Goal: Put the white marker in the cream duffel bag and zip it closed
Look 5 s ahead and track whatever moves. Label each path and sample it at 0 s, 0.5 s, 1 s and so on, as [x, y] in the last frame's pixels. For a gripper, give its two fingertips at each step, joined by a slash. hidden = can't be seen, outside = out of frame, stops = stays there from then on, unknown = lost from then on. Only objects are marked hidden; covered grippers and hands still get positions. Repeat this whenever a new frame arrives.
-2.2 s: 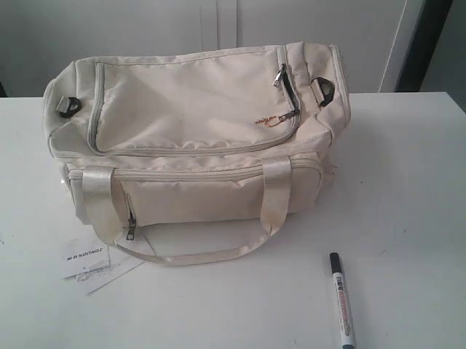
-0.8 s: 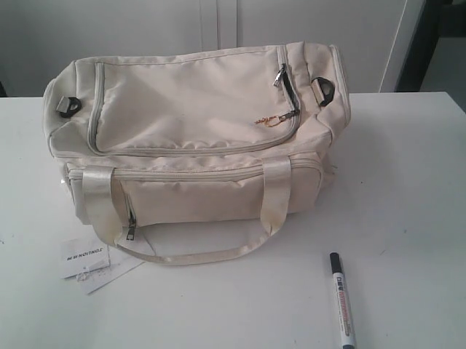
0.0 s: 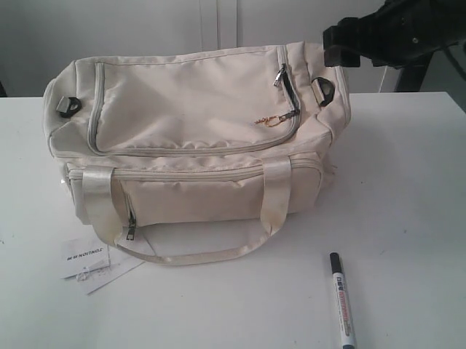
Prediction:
left gripper: outside outside outside outside outside [7, 157]/[31, 126] [67, 111]/[93, 88] [134, 107]/[159, 85] [198, 122]/[220, 99] [253, 140]/[273, 115] [267, 166]/[289, 137]
right gripper: [328, 63]/[347, 64] [311, 65]/[325, 68] [317, 79]/[329, 89] [323, 81]/[333, 95] stops

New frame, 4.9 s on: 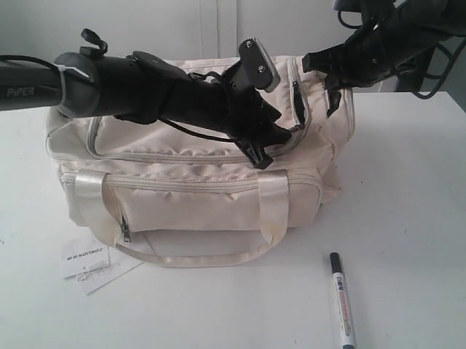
left gripper: [267, 165]/[290, 136] [268, 169]/[288, 140] [269, 169]/[287, 140] [270, 166]/[288, 134] [270, 163]/[289, 129] [268, 161]/[288, 130] [273, 162]/[292, 130] [276, 171]/[295, 138] [266, 180]/[283, 155] [255, 183]/[269, 161] [250, 184]/[261, 163]
right gripper: [324, 81]/[333, 96] [324, 82]/[333, 96] [323, 82]/[332, 96] [323, 82]/[332, 96] [323, 82]/[332, 96] [323, 82]/[332, 96] [323, 82]/[332, 96] [323, 82]/[331, 96] [323, 82]/[331, 96] [322, 82]/[330, 96] [319, 78]/[339, 87]

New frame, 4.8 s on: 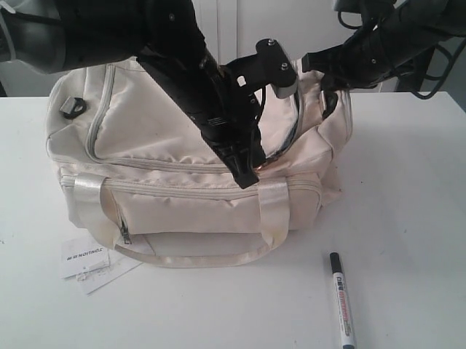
cream duffel bag: [198, 151] [198, 151] [198, 151] [198, 151] [198, 151] [195, 152] [192, 153] [189, 154] stops
left gripper: [249, 184]/[261, 163] [251, 183]/[261, 163] [259, 179]/[263, 164] [261, 177]/[263, 165] [259, 178]/[260, 166] [246, 185]/[246, 172] [229, 185]/[228, 172] [211, 189]/[211, 174] [197, 193]/[197, 178] [183, 196]/[182, 180] [168, 193]/[168, 178]
right gripper: [321, 82]/[329, 95] [317, 71]/[355, 75] [284, 102]/[320, 105] [287, 115]/[312, 120] [288, 124]/[307, 129] [286, 124]/[305, 129] [285, 125]/[303, 130] stops

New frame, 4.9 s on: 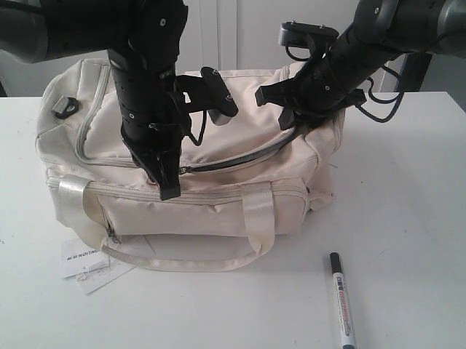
left gripper: [170, 196]/[170, 180] [157, 185]/[157, 171] [144, 174]/[144, 161] [130, 170]/[130, 158] [118, 180]/[118, 166] [90, 161]/[90, 152] [71, 158]/[74, 149] [53, 160]/[65, 149] [45, 161]/[62, 149] stops
right gripper: [283, 127]/[301, 132] [284, 127]/[301, 131] [285, 127]/[301, 131] [287, 124]/[303, 129] [288, 123]/[305, 128] [288, 123]/[305, 128] [288, 123]/[305, 129] [286, 125]/[305, 131] [282, 110]/[298, 108] [227, 106]/[236, 113] [155, 147]/[180, 160]

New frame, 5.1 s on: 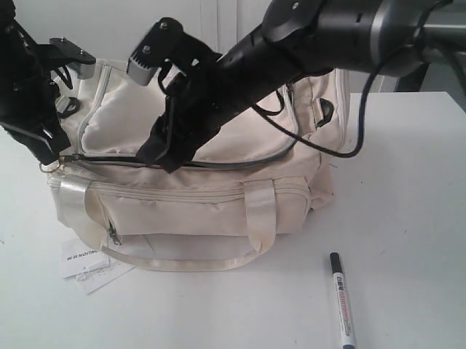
left gripper: [48, 162]/[65, 148] [51, 163]/[67, 148] [51, 161]/[68, 146] [45, 152]/[63, 140] [46, 138]/[61, 129] [51, 131]/[65, 122] [42, 141]/[59, 125] [33, 169]/[44, 133] [36, 181]/[57, 156] [38, 182]/[66, 166] [41, 175]/[64, 163]
right gripper: [141, 156]/[170, 170] [137, 163]/[153, 182] [135, 162]/[143, 188] [136, 156]/[141, 186] [136, 157]/[140, 188] [136, 157]/[140, 188] [137, 157]/[139, 187] [136, 151]/[131, 176] stops

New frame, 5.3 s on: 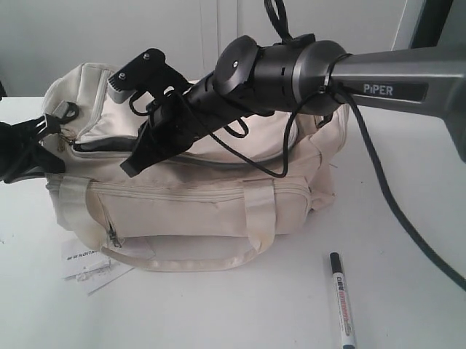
cream duffel bag: [191, 156] [191, 149] [191, 140] stops
left gripper: [48, 174]/[64, 167] [48, 172]/[63, 166] [47, 172]/[62, 165] [46, 172]/[65, 162] [31, 161]/[62, 145] [17, 127]/[44, 114] [90, 169]/[121, 145] [207, 271]/[232, 224] [296, 338]/[301, 283] [329, 326]/[322, 291] [349, 318]/[335, 297]
right gripper: [134, 151]/[127, 172] [116, 79]/[122, 92] [119, 31]/[125, 44] [120, 22]/[126, 36] [120, 18]/[127, 32] stops

